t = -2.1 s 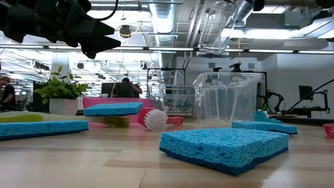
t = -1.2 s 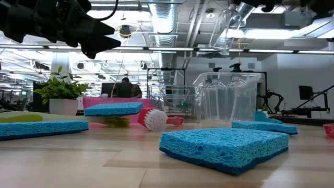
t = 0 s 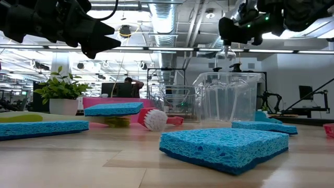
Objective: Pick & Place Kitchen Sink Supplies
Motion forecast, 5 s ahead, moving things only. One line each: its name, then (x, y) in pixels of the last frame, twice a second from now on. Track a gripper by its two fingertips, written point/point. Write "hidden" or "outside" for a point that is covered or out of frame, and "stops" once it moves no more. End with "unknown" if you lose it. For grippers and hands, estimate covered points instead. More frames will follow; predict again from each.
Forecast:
clear soap dispenser bottle: (225, 64) (226, 76) (226, 85) (230, 89) (234, 91) stops
right gripper: (224, 43)/(230, 43) (224, 53)/(230, 53) (224, 60)/(230, 61) (222, 59)/(233, 60) (221, 54)/(235, 55) (222, 40)/(233, 41) (226, 29)/(234, 32) (238, 44)/(243, 47) (246, 62)/(248, 64) (244, 67)/(246, 69) (244, 67)/(246, 70)

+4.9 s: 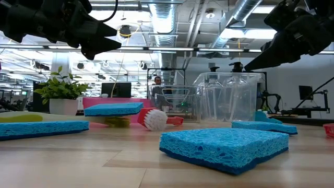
right gripper: (244, 67)/(246, 69) (244, 68)/(246, 70) (244, 68)/(246, 70) (248, 73)/(250, 75) (252, 79)/(254, 81) (255, 85)/(257, 86) (257, 90)/(261, 92) (260, 98)/(266, 101) (263, 109)/(277, 112) (269, 122)/(281, 121) (271, 123)/(278, 122)

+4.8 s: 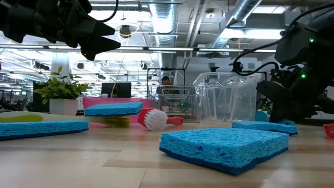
clear soap dispenser bottle: (234, 91) (225, 91) (223, 91) (223, 91) (223, 91) (223, 91) (223, 91) (223, 91) (223, 91) (225, 91) (230, 92)
blue dish brush: (272, 120) (272, 120) (272, 120) (266, 90) (261, 60) (254, 43) (246, 35) (238, 26) (235, 22) stops
large clear plastic bin: (228, 97) (220, 97) (217, 97) (217, 97) (217, 97) (217, 97) (217, 97) (217, 97) (217, 97) (218, 97) (223, 97)
small clear bin with handles: (175, 103) (166, 103) (162, 103) (162, 103) (162, 103) (162, 103) (162, 103) (162, 103) (162, 103) (164, 103) (171, 103)
pink plastic tub: (118, 110) (112, 110) (109, 110) (109, 110) (109, 110) (109, 110) (109, 110) (109, 110) (109, 110) (110, 110) (115, 110)
left gripper: (121, 45)/(115, 31) (121, 45)/(115, 31) (121, 45)/(115, 31) (121, 45)/(115, 31) (121, 45)/(115, 31) (119, 51)/(115, 40) (117, 62)/(114, 54) (116, 72)/(114, 68) (117, 95)/(115, 93) (130, 108)/(127, 106) (140, 109)/(137, 108)
right gripper: (270, 123)/(278, 122) (273, 123)/(278, 122) (273, 123)/(278, 122) (268, 94)/(272, 92) (263, 65)/(266, 63) (256, 48)/(259, 46) (248, 40)/(251, 37) (240, 31)/(243, 29) (237, 28)/(240, 26) stops

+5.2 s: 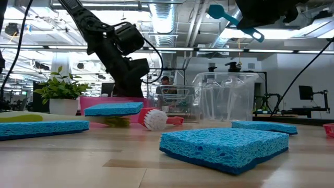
blue dish brush: (235, 22) (221, 22) (183, 27) (170, 53) (172, 63) (173, 64) (174, 66) (177, 79) (181, 101) (184, 115) (184, 115)
left gripper: (143, 109)/(140, 108) (138, 89)/(136, 87) (136, 66)/(134, 64) (136, 59)/(134, 57) (136, 60)/(134, 57) (136, 60)/(134, 57) (136, 60)/(134, 57) (136, 60)/(134, 58) (136, 60)/(134, 58) (136, 60)/(134, 58) (133, 64)/(132, 61)
right gripper: (237, 28)/(240, 26) (223, 28)/(226, 26) (186, 33)/(189, 31) (172, 58)/(176, 57) (174, 68)/(177, 66) (175, 70)/(178, 68) (176, 71)/(180, 69) (173, 66)/(177, 65) (168, 56)/(172, 56) (168, 55)/(172, 59) (214, 67)/(219, 70)

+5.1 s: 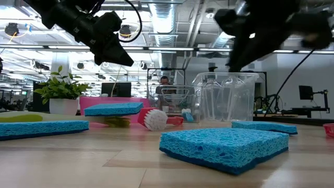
red dish brush: (332, 131) (332, 131) (332, 131) (332, 131) (332, 131) (332, 131) (332, 131) (332, 131) (329, 128) (325, 128) (325, 128)
left gripper: (133, 65)/(131, 63) (134, 53)/(132, 51) (137, 42)/(136, 36) stops
right gripper: (229, 70)/(234, 72) (304, 62)/(308, 62) (328, 111)/(333, 111) (332, 126)/(333, 125) (324, 93)/(331, 93) (301, 95)/(308, 95) (298, 94)/(319, 95) (306, 99)/(328, 97) (315, 124)/(333, 124) (301, 115)/(332, 113) (314, 119)/(333, 118)

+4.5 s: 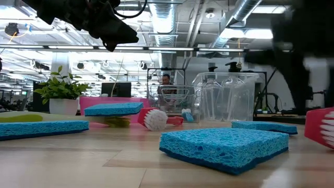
red dish brush: (325, 128) (325, 128) (325, 128) (325, 128) (324, 128) (322, 128) (320, 128) (309, 122) (259, 90) (210, 58) (171, 32)
right gripper: (301, 115)/(332, 113) (314, 119)/(333, 118) (326, 123)/(333, 122) (333, 126)/(333, 126) (333, 127)/(333, 127) (333, 128)/(333, 128) (332, 130)/(333, 130) (321, 123)/(323, 123) (264, 86)/(267, 85) (207, 48)/(211, 47) (161, 18)/(166, 17)

